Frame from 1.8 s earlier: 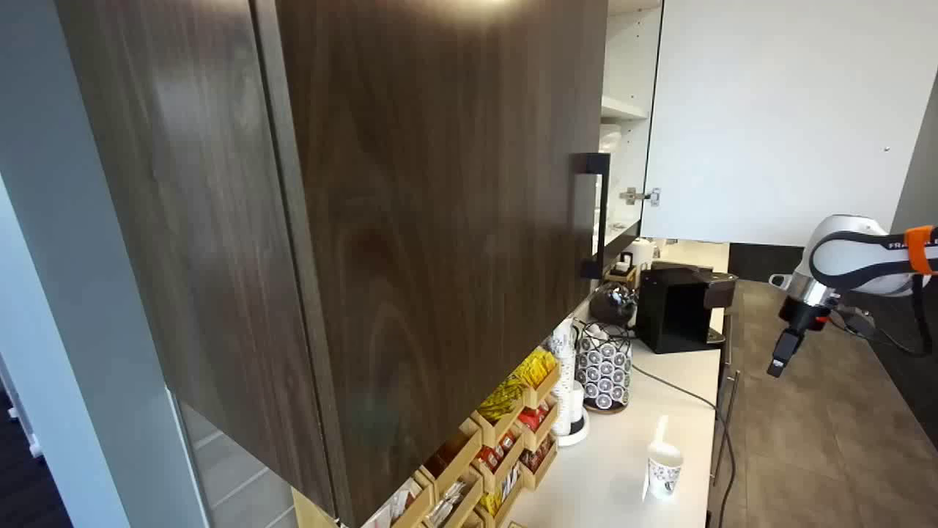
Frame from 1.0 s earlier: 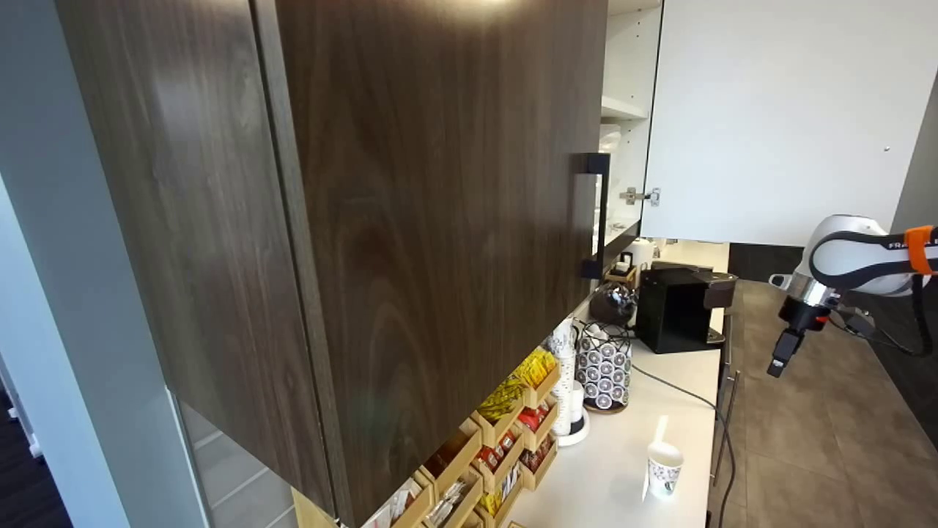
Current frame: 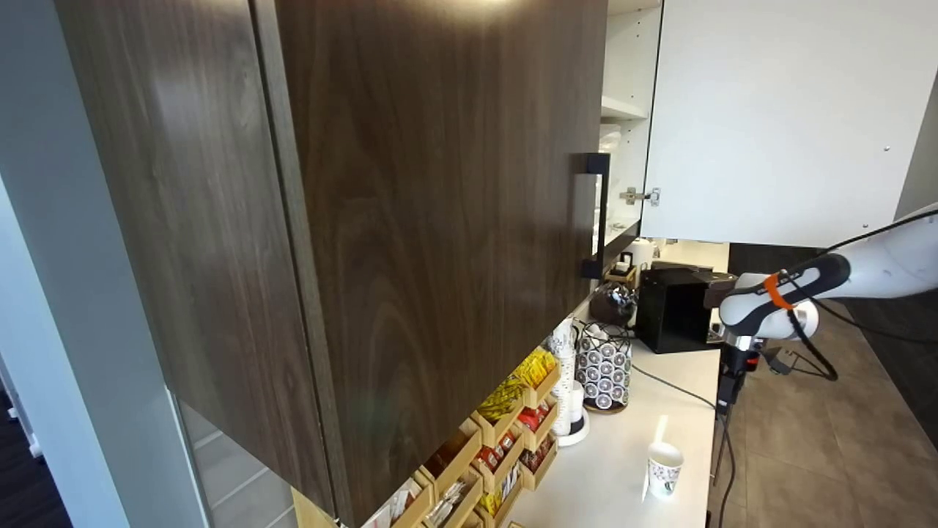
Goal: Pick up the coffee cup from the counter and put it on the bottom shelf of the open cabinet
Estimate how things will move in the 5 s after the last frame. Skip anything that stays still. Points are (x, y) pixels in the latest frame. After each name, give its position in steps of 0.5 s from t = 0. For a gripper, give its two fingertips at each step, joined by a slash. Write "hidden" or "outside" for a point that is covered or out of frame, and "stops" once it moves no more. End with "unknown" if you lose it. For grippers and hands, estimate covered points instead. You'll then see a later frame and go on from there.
gripper: (730, 403)/(722, 414) (711, 405)/(704, 417) (687, 387)/(679, 403) (675, 382)/(668, 400) (689, 391)/(678, 406) (678, 411)/(665, 422) (674, 426)/(664, 435) (677, 441)/(669, 448) (680, 443)/(670, 450) (695, 438)/(681, 447) (700, 435)/(682, 442)

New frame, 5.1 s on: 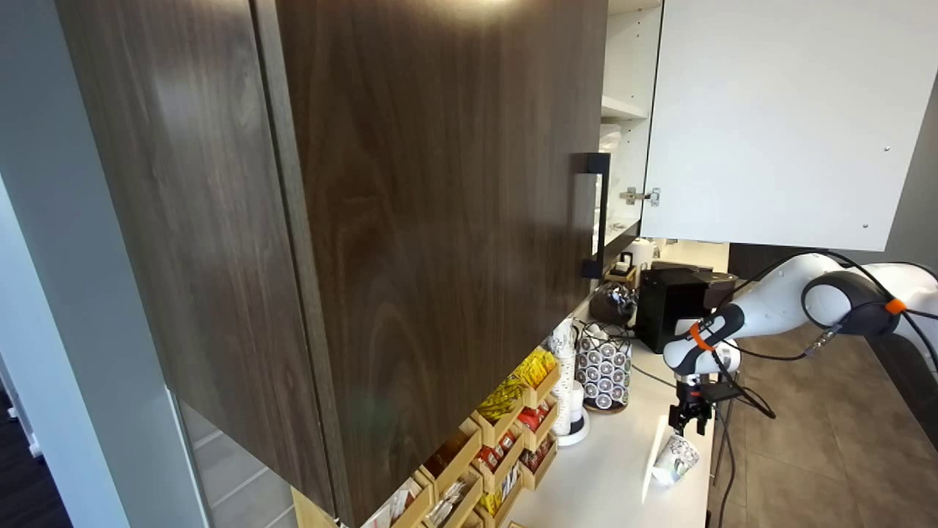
gripper: (700, 435)/(681, 442) (701, 432)/(678, 436) (701, 424)/(674, 423) (692, 415)/(671, 421) (677, 421)/(666, 432) (678, 423)/(672, 435) (676, 428)/(678, 443) (659, 440)/(673, 458) (655, 440)/(673, 458) (665, 453)/(692, 468) (658, 450)/(687, 465)

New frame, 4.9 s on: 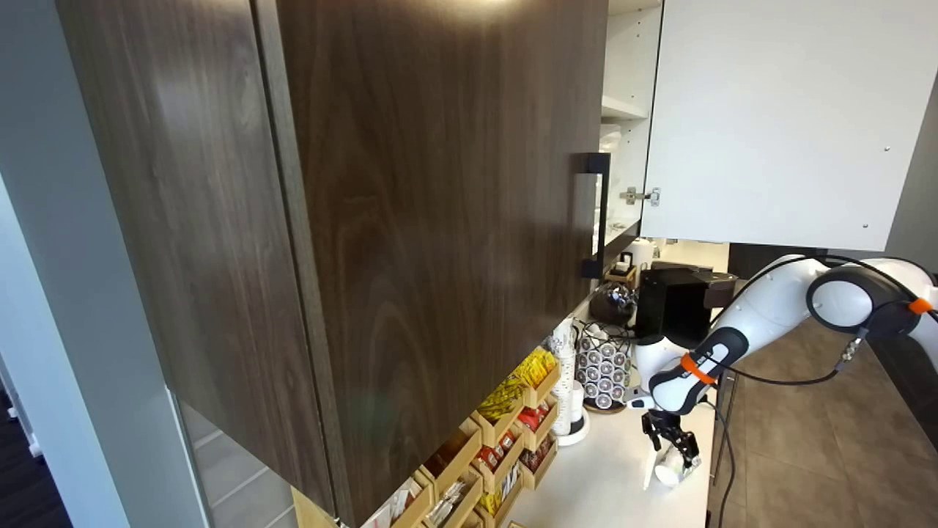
white patterned paper coffee cup: (676, 465) (673, 464) (674, 465) (677, 464) (676, 437) (678, 409) (676, 399) (674, 366) (672, 329) (670, 292) (665, 254)
gripper: (659, 451)/(688, 466) (657, 455)/(686, 471) (654, 458)/(682, 475) (661, 463)/(680, 476) (657, 436)/(671, 450) (660, 402)/(667, 418) (660, 398)/(668, 413) (649, 338)/(654, 355) (659, 294)/(661, 312) (654, 278)/(653, 295) (653, 209)/(646, 227)

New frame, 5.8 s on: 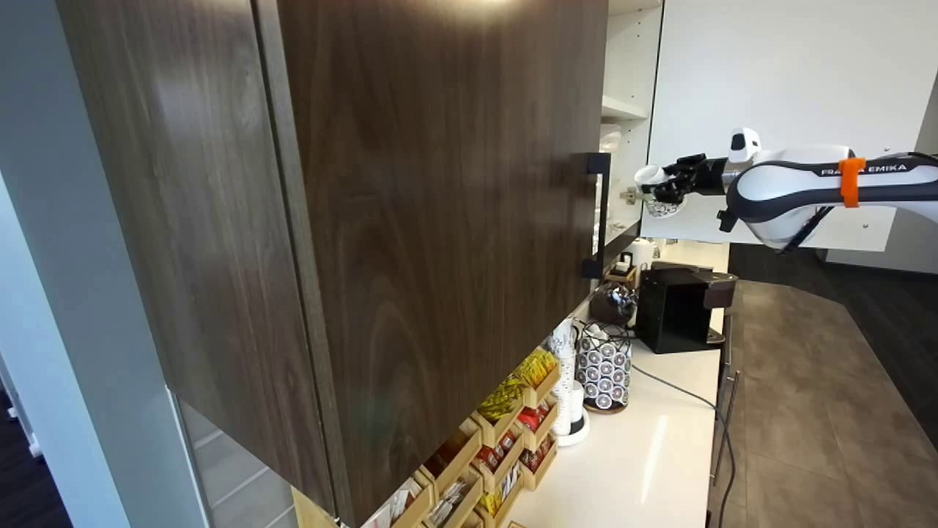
white patterned paper coffee cup: (658, 192) (649, 189) (640, 187) (636, 190) (632, 194) (625, 204) (621, 207) (611, 208) stops
gripper: (654, 173)/(643, 189) (648, 166)/(637, 180) (636, 169)/(624, 180) (634, 174)/(621, 181) (632, 179)/(619, 183) (626, 192)/(614, 195) (622, 195)/(608, 197) (610, 197)/(596, 200) (615, 188)/(596, 193) (617, 188)/(599, 201) (622, 178)/(606, 195)

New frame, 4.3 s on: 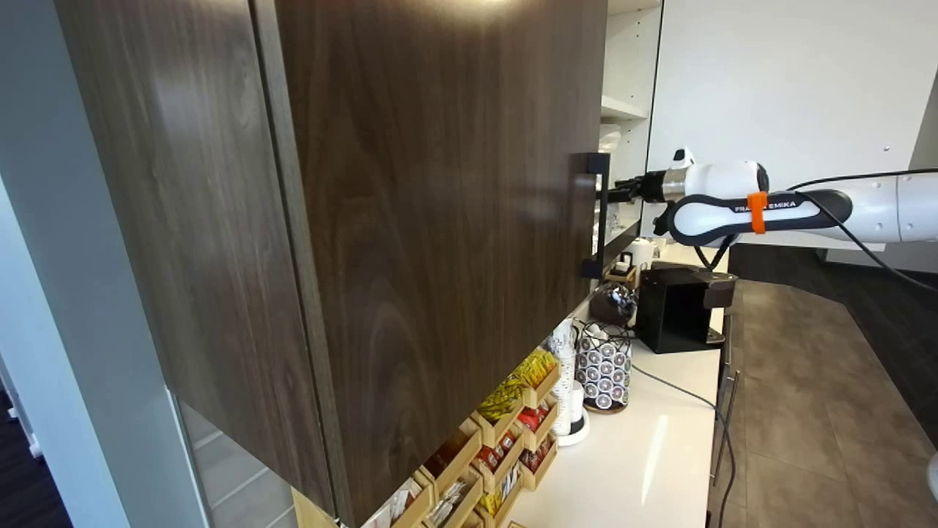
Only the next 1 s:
gripper: (614, 188)/(597, 198) (618, 183)/(603, 199) (637, 162)/(621, 182)

